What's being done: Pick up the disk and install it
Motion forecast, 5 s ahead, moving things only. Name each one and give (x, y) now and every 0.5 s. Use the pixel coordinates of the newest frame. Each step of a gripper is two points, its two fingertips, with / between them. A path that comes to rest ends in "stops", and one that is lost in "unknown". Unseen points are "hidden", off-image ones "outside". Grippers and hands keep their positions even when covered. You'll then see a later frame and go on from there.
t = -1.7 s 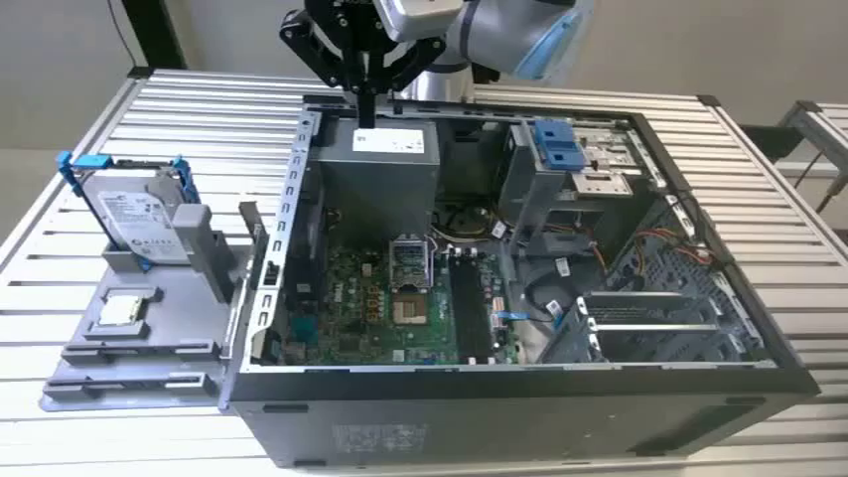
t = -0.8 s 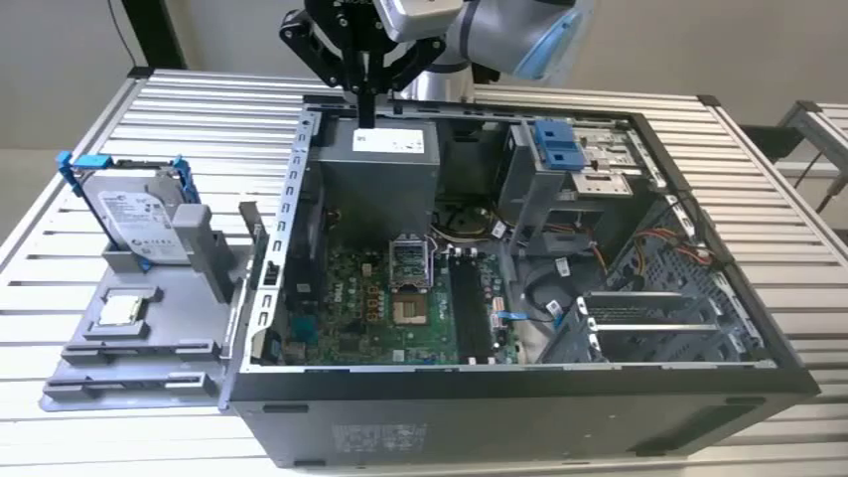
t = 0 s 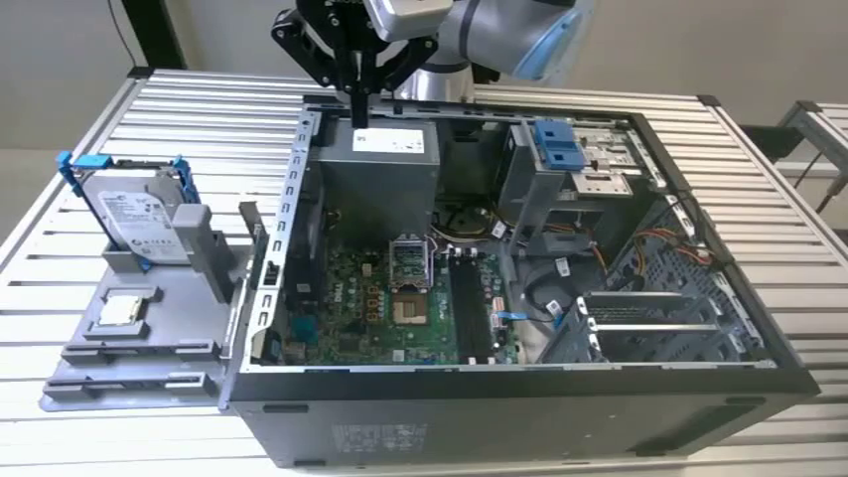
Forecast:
gripper: (361, 126)/(361, 126) (354, 126)/(354, 126) (346, 126)/(346, 126) (340, 126)/(340, 126) (334, 126)/(334, 126) (330, 126)/(330, 126) (327, 126)/(327, 126) (326, 126)/(326, 126) (320, 126)/(320, 126) (309, 126)/(309, 126) (296, 125)/(296, 125)

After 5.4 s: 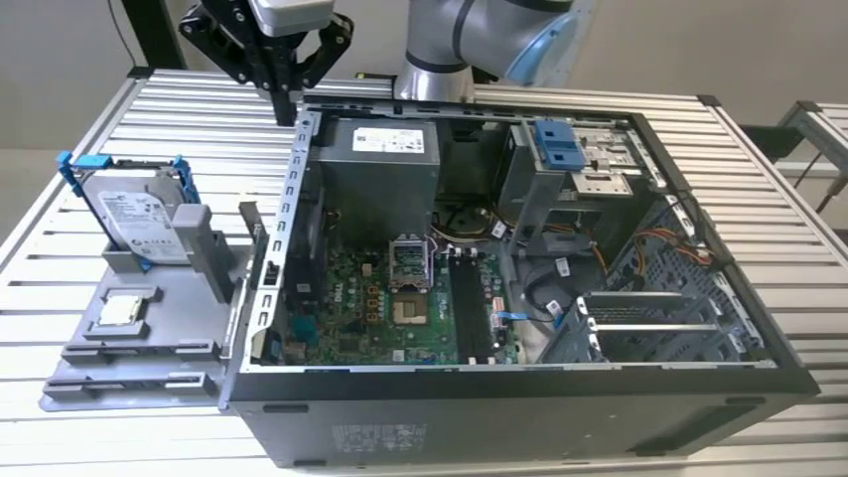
gripper: (286, 125)/(286, 125) (276, 125)/(276, 125) (264, 125)/(264, 125) (254, 125)/(254, 125) (249, 124)/(249, 124) (247, 121)/(247, 121) (239, 119)/(239, 119) (232, 116)/(232, 116) stops

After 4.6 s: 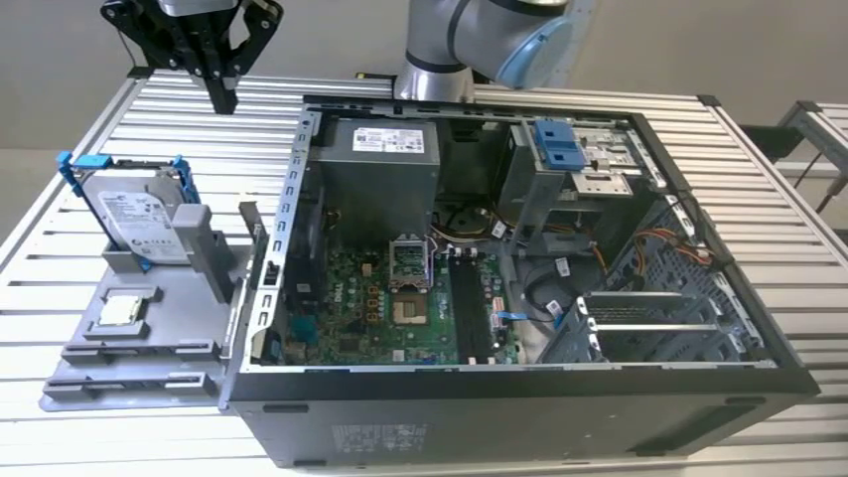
gripper: (228, 114)/(228, 114) (227, 114)/(227, 114) (223, 114)/(223, 114) (215, 114)/(215, 114) (214, 114)/(214, 114) (208, 113)/(208, 113) (201, 113)/(201, 113) (194, 113)/(194, 113) (187, 113)/(187, 113) stops

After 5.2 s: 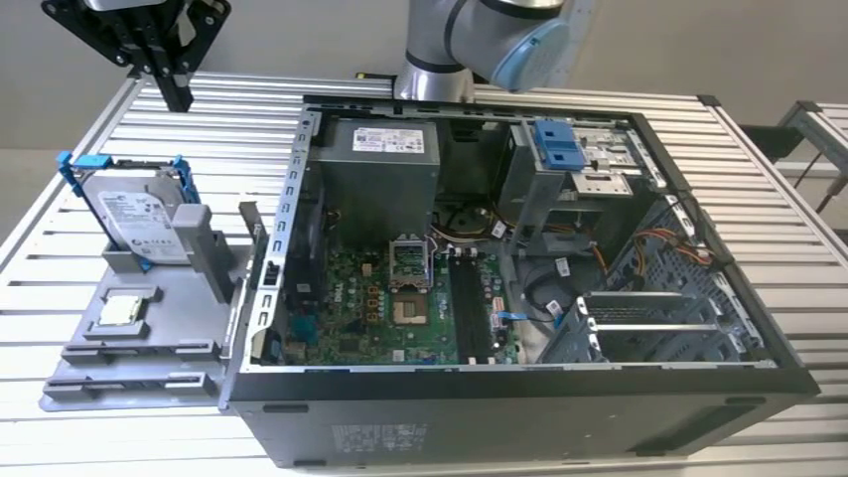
gripper: (182, 112)/(182, 112) (178, 112)/(178, 112) (172, 110)/(172, 110) (158, 107)/(158, 107) (138, 106)/(138, 106) (123, 106)/(123, 106) (110, 105)/(110, 105) (96, 104)/(96, 104) (82, 104)/(82, 104) (66, 104)/(66, 104) (59, 104)/(59, 104)

